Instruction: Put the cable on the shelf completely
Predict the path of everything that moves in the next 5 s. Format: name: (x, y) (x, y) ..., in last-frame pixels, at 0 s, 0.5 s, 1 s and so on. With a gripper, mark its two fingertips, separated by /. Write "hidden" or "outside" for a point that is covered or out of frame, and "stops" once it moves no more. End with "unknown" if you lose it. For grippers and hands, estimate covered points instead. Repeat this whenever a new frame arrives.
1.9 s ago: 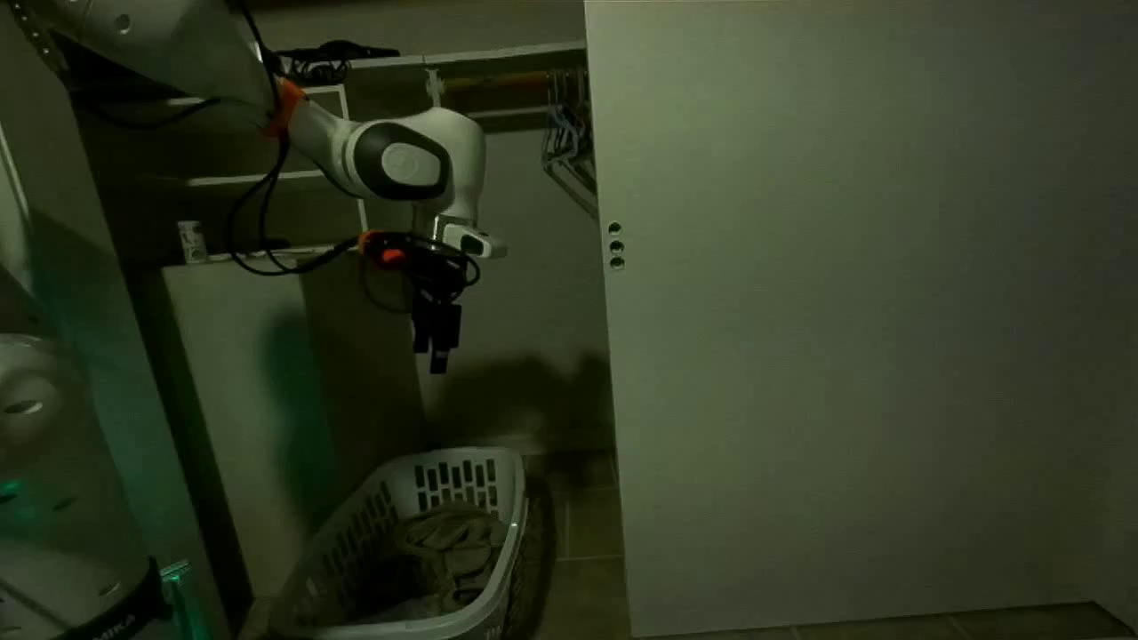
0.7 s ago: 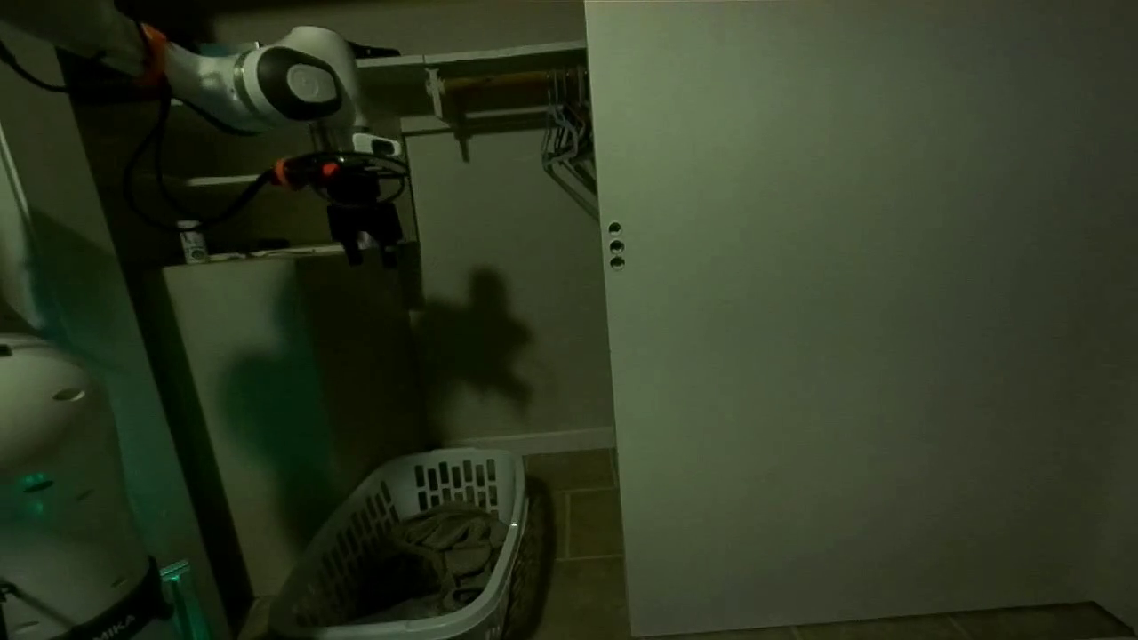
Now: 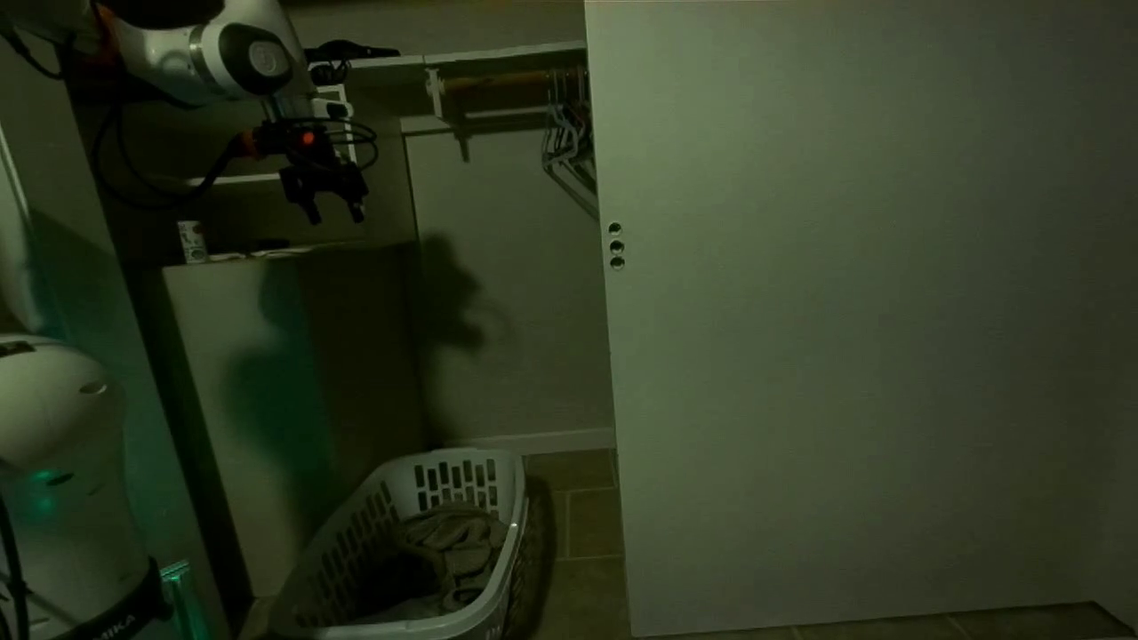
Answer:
gripper: (359, 221)/(321, 223) (363, 215)/(324, 217) (355, 166)/(315, 166) (328, 154)/(286, 150) (323, 153)/(280, 148) (315, 151)/(273, 145) (310, 150)/(268, 143) (331, 156)/(294, 148) (339, 156)/(305, 147) (339, 161)/(320, 155) (337, 162)/(336, 162)

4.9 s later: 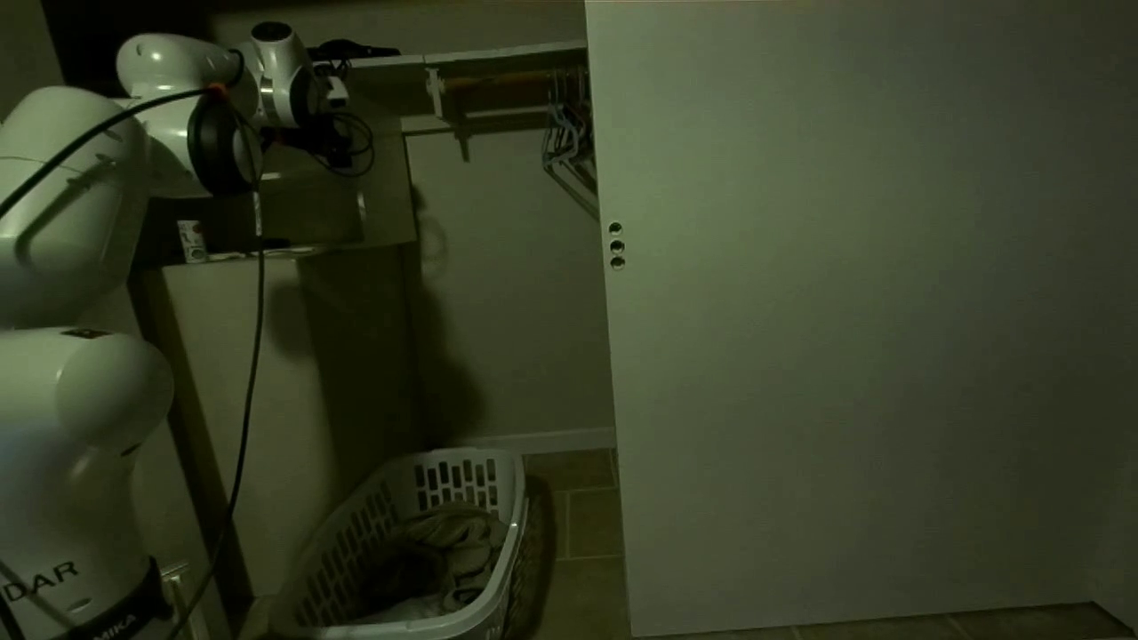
black cable with plug: (324, 103) (322, 99) (320, 95) (318, 93) (318, 92) (312, 82) (307, 75) stops
gripper: (338, 163)/(333, 161) (333, 155)/(333, 155) (316, 130)/(316, 130) (314, 133)/(314, 133) (314, 133)/(314, 133) (294, 103)/(293, 103) (270, 76)/(269, 76) (262, 53)/(261, 53) (277, 60)/(277, 60) (282, 68)/(282, 68) (283, 76)/(282, 76)

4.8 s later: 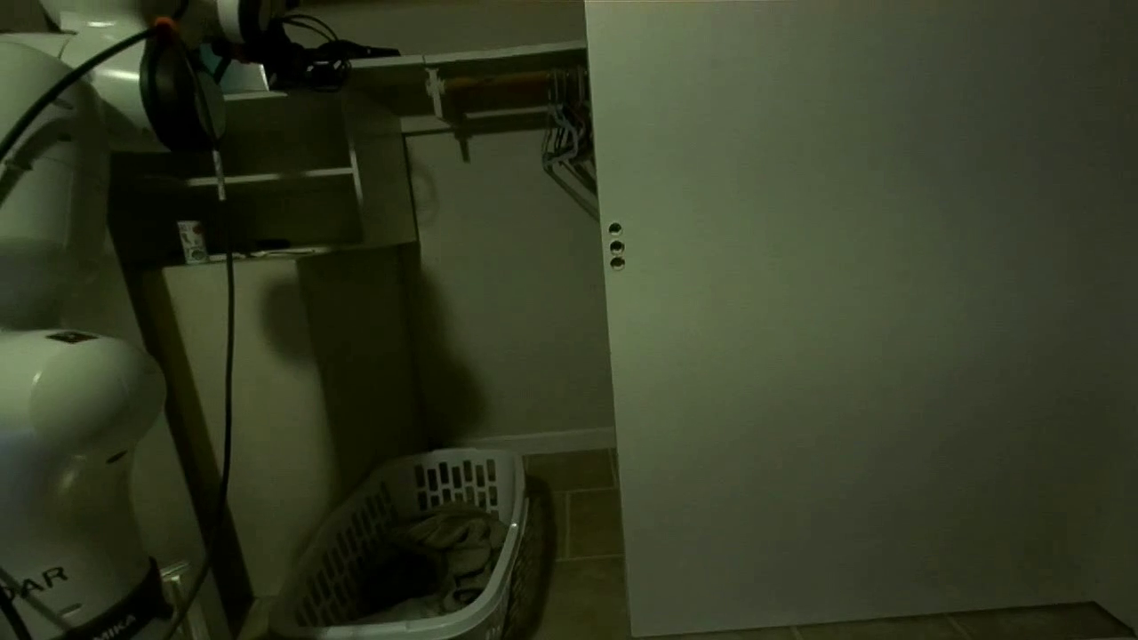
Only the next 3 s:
gripper: (282, 73)/(282, 73) (283, 76)/(283, 76) (291, 78)/(290, 78) (299, 79)/(282, 75) (307, 79)/(269, 69) (302, 68)/(260, 58) (302, 56)/(260, 50)

